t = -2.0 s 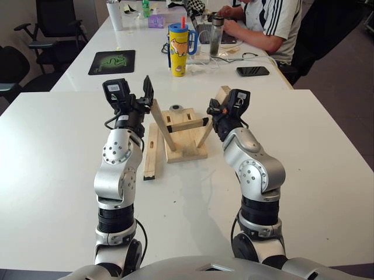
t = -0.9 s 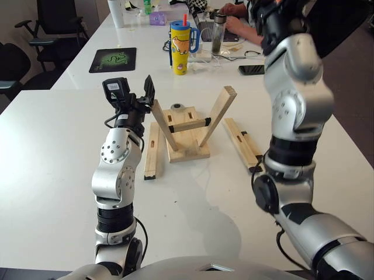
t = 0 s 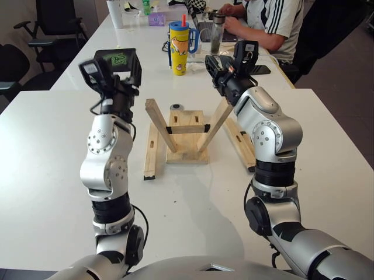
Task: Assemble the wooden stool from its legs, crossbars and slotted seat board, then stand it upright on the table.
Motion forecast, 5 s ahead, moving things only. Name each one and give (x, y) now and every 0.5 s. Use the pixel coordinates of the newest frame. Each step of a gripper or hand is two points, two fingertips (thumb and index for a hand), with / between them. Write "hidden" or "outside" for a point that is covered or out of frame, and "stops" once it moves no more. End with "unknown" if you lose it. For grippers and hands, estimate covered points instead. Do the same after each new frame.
slotted wooden seat board: (187, 136) (188, 138) (190, 144) (194, 158) (197, 170) (197, 170) (198, 169) (202, 159) (205, 151) stops
wooden stool leg: (160, 124) (160, 125) (159, 125) (157, 126) (155, 127) (156, 127) (157, 126) (176, 110) (191, 98) (197, 96) (202, 97)
wooden stool leg: (216, 123) (216, 125) (207, 134) (186, 153) (169, 168) (170, 168) (171, 167) (169, 142) (169, 122) (167, 115) (166, 111)
short wooden crossbar: (188, 129) (188, 130) (183, 134) (172, 140) (163, 145) (163, 145) (165, 145) (175, 127) (183, 113) (185, 109) (187, 107)
wooden stool leg: (151, 151) (151, 151) (150, 151) (146, 150) stops
left gripper: (104, 55)/(134, 51) (110, 51)/(144, 49) (110, 49)/(145, 48) (101, 52)/(134, 49) (96, 65)/(126, 64) (120, 135)/(139, 145) (149, 176)/(160, 194) (157, 162)/(171, 175) (156, 146)/(173, 155) (156, 143)/(174, 151) (157, 143)/(176, 150)
right gripper: (206, 55)/(221, 55) (207, 57)/(221, 57) (200, 74)/(212, 71) (183, 114)/(190, 105) (177, 146)/(179, 132) (204, 156)/(206, 143) (206, 163)/(208, 151) (202, 166)/(204, 155) (212, 148)/(217, 139) (220, 132)/(229, 124) (217, 136)/(226, 127)
human hand on the right: (228, 19)/(223, 19) (227, 20)/(222, 21) (227, 20)/(222, 21) (228, 19)/(223, 20) (228, 18)/(223, 19) (229, 18)/(224, 19) (230, 19)/(225, 19) (230, 18)/(225, 19) (229, 18)/(224, 19) (229, 18)/(223, 18) (232, 14)/(230, 13)

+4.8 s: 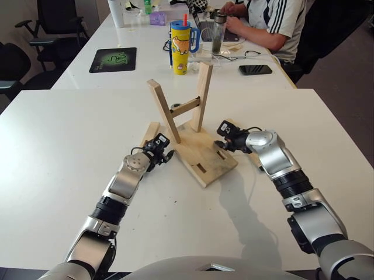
wooden stool leg: (201, 97) (204, 97) (207, 98) (209, 99) stops
wooden stool leg: (247, 144) (247, 144) (247, 144) (247, 144) (247, 144) (233, 146) stops
short wooden crossbar: hidden hidden hidden hidden (257, 145) (256, 144) (257, 144) (260, 145) (260, 145) (251, 119) (219, 106)
left gripper: (155, 142)/(174, 150) (158, 143)/(178, 150) (153, 137)/(173, 143) (146, 130)/(165, 134) (139, 123)/(158, 125) (138, 125)/(157, 127) (138, 126)/(158, 128) (139, 126)/(158, 128) (139, 126)/(158, 128) (162, 125)/(179, 125) (185, 110)/(197, 107)
right gripper: (214, 142)/(223, 132) (220, 127)/(230, 120) (231, 129)/(241, 122) (243, 135)/(254, 129) (254, 141)/(266, 135) (241, 144)/(253, 137) (249, 146)/(263, 139) (255, 148)/(268, 141) (260, 153)/(272, 148) (252, 130)/(262, 124) (223, 122)/(232, 113)
human hand on the right: (229, 17)/(224, 18) (237, 9)/(240, 5) (238, 7)/(242, 2) (236, 6)/(240, 2) (234, 6)/(238, 2) (230, 10)/(230, 9) (230, 13)/(227, 13) (230, 14)/(226, 15) (229, 15)/(225, 16) (229, 17)/(224, 18) (229, 18)/(223, 19)

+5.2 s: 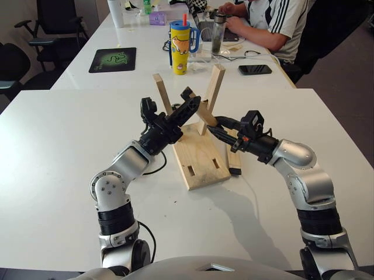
short wooden crossbar: (200, 108) (196, 113) (186, 116) (155, 118) (134, 131) (137, 131) (137, 130) stops
left gripper: (190, 100)/(200, 97) (183, 97)/(192, 97) (172, 95)/(179, 96) (140, 99)/(146, 100) (121, 113)/(127, 115) (126, 113)/(132, 116) (130, 114)/(136, 117) (130, 115)/(136, 117) (130, 115)/(136, 116) (129, 108)/(137, 108) (126, 90)/(141, 90)
right gripper: (207, 127)/(215, 117) (202, 129)/(210, 120) (199, 131)/(207, 122) (203, 126)/(212, 117) (212, 119)/(222, 112) stops

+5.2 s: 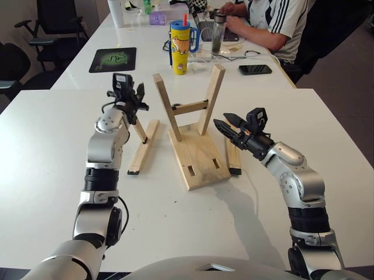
wooden stool leg: (144, 147) (144, 147) (145, 146) (145, 146) (146, 145) (152, 132) (167, 102) (181, 72) (198, 60) (219, 76) (236, 92)
short wooden crossbar: (140, 128) (140, 128) (144, 128) (143, 127) (142, 127) (145, 114) (154, 85) (163, 55) (176, 47) (196, 71) (213, 93)
left gripper: (124, 82)/(142, 83) (108, 57)/(130, 57) (112, 132)/(128, 133) (121, 137)/(136, 139) (130, 143)/(143, 145) (140, 135)/(153, 139) (151, 108)/(167, 116) (163, 81)/(180, 92) (166, 68)/(185, 82) (155, 76)/(176, 91) (143, 85)/(165, 98)
right gripper: (213, 119)/(223, 114) (213, 120)/(223, 114) (217, 121)/(228, 116) (217, 121)/(227, 115) (217, 120)/(227, 115) (215, 104)/(225, 99) (211, 64)/(222, 61) (207, 24)/(219, 23) (213, 8)/(226, 8) (234, 29)/(247, 28) (252, 50)/(265, 48)

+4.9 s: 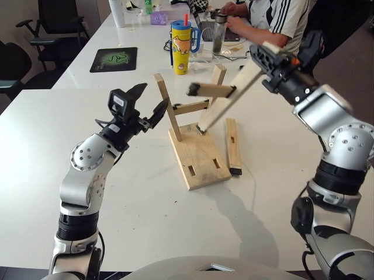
wooden stool leg: (211, 100) (210, 100) (210, 99) (209, 99) (207, 96) (205, 94) stops
wooden stool leg: (235, 89) (240, 104) (246, 119) (251, 134) (248, 130) (245, 127) stops
wooden stool leg: (233, 146) (233, 146) (234, 146) (234, 146) (235, 146) (236, 146) (236, 146) (236, 146) (237, 144) (244, 132) (305, 5)
short wooden crossbar: (212, 90) (217, 105) (222, 120) (227, 135) (221, 137) (217, 140) stops
left gripper: (147, 83)/(168, 98) (131, 90)/(152, 100) (114, 97)/(136, 102) (98, 103)/(120, 103) (98, 101)/(121, 101) (98, 98)/(121, 99) (97, 97)/(121, 98) (100, 100)/(123, 101) (110, 106)/(132, 106) (111, 105)/(133, 105) (108, 91)/(129, 89)
right gripper: (251, 46)/(264, 44) (255, 65)/(268, 64) (260, 83)/(273, 83) (264, 101)/(277, 102) (257, 77)/(272, 77) (261, 47)/(278, 47) (270, 103)/(284, 103) (237, 151)/(253, 147) (238, 156)/(252, 151) (240, 144)/(254, 140) (292, 26)/(318, 20)

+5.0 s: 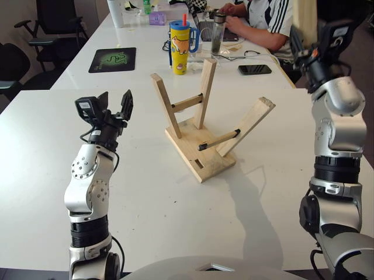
slotted wooden seat board: (200, 149) (200, 149) (200, 149) (200, 149) (200, 149) (200, 149) (200, 149) (210, 136) (204, 135) (198, 134) (197, 134)
wooden stool leg: (205, 94) (205, 94) (205, 94) (205, 94) (205, 94) (205, 94) (205, 94) (227, 86) (222, 85) (218, 85) (218, 85)
wooden stool leg: (167, 105) (167, 105) (167, 105) (167, 105) (167, 105) (167, 105) (167, 105) (188, 89) (182, 87) (177, 85) (177, 86)
short wooden crossbar: (187, 103) (187, 103) (187, 103) (187, 103) (187, 103) (187, 103) (187, 103) (207, 91) (202, 90) (198, 89) (197, 90)
wooden stool leg: (245, 127) (245, 127) (245, 127) (245, 127) (245, 127) (245, 127) (243, 127) (247, 120) (237, 120) (229, 121) (228, 121)
wooden stool leg: (305, 5) (207, 27) (162, 56) (160, 67) (155, 67) (134, 69) (132, 69) (126, 75) (141, 102) (154, 124) (155, 125)
short wooden crossbar: (219, 140) (219, 140) (219, 140) (219, 140) (219, 140) (219, 140) (217, 141) (219, 126) (210, 125) (202, 124) (200, 125)
left gripper: (108, 91)/(129, 89) (122, 57)/(149, 45) (129, 36)/(148, 22) (125, 36)/(137, 25) (115, 35)/(126, 25) (93, 41)/(103, 32) (92, 41)/(101, 32) (90, 49)/(99, 41) (112, 83)/(120, 77) (130, 110)/(138, 105) (132, 109)/(140, 104)
right gripper: (292, 26)/(318, 20) (219, 64)/(240, 47) (188, 96)/(203, 75) (188, 105)/(202, 84) (192, 104)/(204, 80) (254, 84)/(269, 77) (238, 107)/(250, 104) (247, 95)/(261, 94) (239, 95)/(252, 95) (232, 95)/(245, 96) (229, 96)/(244, 97)

